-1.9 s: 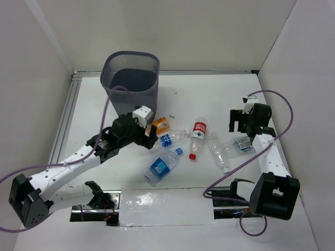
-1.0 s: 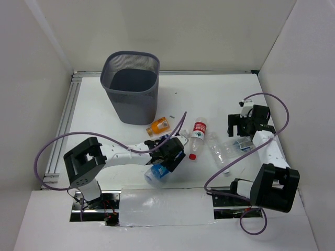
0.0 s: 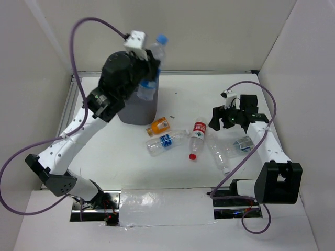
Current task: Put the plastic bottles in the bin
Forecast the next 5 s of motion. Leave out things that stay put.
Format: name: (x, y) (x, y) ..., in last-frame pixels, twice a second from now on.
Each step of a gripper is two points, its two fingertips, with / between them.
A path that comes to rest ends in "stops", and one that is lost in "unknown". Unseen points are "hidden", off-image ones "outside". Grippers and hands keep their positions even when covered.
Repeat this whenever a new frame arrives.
blue-capped bottle with blue label: (152, 70) (131, 81) (137, 93) (139, 98) stops
clear unlabelled bottle: (218, 153) (218, 153) (220, 153) (221, 139) (206, 84) (145, 60) (128, 80) hidden hidden hidden hidden
white-capped bottle with blue label: (167, 141) (167, 141) (167, 141) (167, 141) (167, 140) (167, 140) (167, 140) (165, 135) (164, 134) (166, 133) (168, 137)
robot's left gripper: (156, 60)/(160, 61) (120, 51)/(139, 49) (165, 92)/(182, 103) (167, 135)/(180, 148) (164, 151)/(175, 163) (160, 155)/(173, 167) (164, 145)/(176, 157) (165, 142)/(173, 151) (172, 138)/(181, 151) (157, 125)/(166, 137) (162, 135)/(168, 143)
robot's right gripper: (209, 125)/(221, 120) (206, 134)/(218, 128) (207, 142)/(218, 135) (208, 145)/(216, 141) (200, 71)/(210, 64) (125, 48)/(132, 38) (151, 51)/(165, 41) (204, 94)/(218, 89) (204, 104)/(217, 100) (204, 109)/(217, 105) (205, 112)/(217, 107)

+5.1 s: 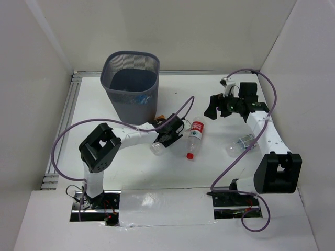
white-capped bottle with blue label: (168, 138) (161, 79) (133, 40) (127, 81) (125, 85) (125, 85) (125, 85) (121, 82) (130, 83) (134, 84) (134, 84)
red-capped bottle with red label: (195, 137) (195, 137) (195, 137) (195, 137) (199, 132) (185, 62) (141, 70) (139, 88) (143, 91) stops
robot's left gripper: (164, 137)/(168, 142) (172, 90)/(181, 96) (123, 43)/(142, 44) (147, 71)/(166, 81) (157, 119)/(169, 132) (149, 144)/(164, 152) (143, 151)/(158, 153) (136, 149)/(151, 146) (141, 152)/(156, 152) (144, 153)/(158, 154) (144, 153)/(158, 154)
robot's right gripper: (205, 114)/(217, 109) (210, 116)/(222, 114) (195, 124)/(206, 123) (191, 127)/(204, 128) (195, 128)/(199, 128) (183, 54)/(190, 50) (126, 55)/(135, 44) (173, 54)/(185, 40) (244, 141)/(246, 124) (245, 159)/(244, 141) (237, 155)/(234, 139)

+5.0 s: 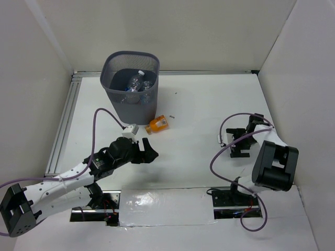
wide clear bottle with pale label: (240, 142) (232, 103) (160, 30) (144, 81) (145, 86) stops
small orange bottle: (157, 124) (157, 124) (157, 124) (157, 124) (157, 124) (157, 124) (157, 125) (154, 128) (164, 114) (133, 77) (128, 83)
robot's left gripper: (144, 153)/(158, 154) (143, 154)/(157, 154) (149, 153)/(164, 156) (145, 150)/(160, 153) (125, 150)/(141, 147) (111, 152)/(127, 144) (111, 155)/(126, 147) (112, 154)/(128, 146) (110, 150)/(125, 143) (119, 146)/(135, 142) (123, 145)/(139, 142)
robot's right gripper: (237, 155)/(234, 138) (226, 121)/(225, 110) (150, 35)/(156, 19) (124, 64)/(131, 51) (181, 68)/(184, 56) (172, 128)/(168, 111) (164, 133)/(158, 117) (163, 132)/(158, 122) (172, 121)/(169, 105) (137, 84)/(137, 68) (143, 70)/(151, 48)

